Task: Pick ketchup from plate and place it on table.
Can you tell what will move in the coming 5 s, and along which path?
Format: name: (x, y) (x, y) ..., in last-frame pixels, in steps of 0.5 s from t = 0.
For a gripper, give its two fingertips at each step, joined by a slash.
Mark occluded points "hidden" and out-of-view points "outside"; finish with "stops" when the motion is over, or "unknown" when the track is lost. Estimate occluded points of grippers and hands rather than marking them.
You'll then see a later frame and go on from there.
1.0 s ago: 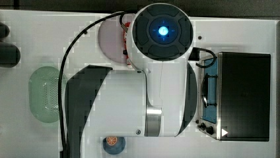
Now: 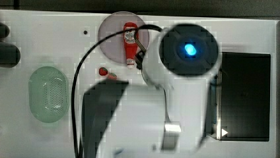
gripper: (163, 88)/(144, 66) (146, 75)/(129, 60) (143, 61)/(123, 54) (143, 53)/(124, 49) (142, 50)/(125, 48) (141, 45)/(124, 44) (139, 42)/(127, 41) (139, 41)/(126, 40) (142, 41)/(127, 38) (161, 46)/(143, 42) (163, 80)/(148, 75)

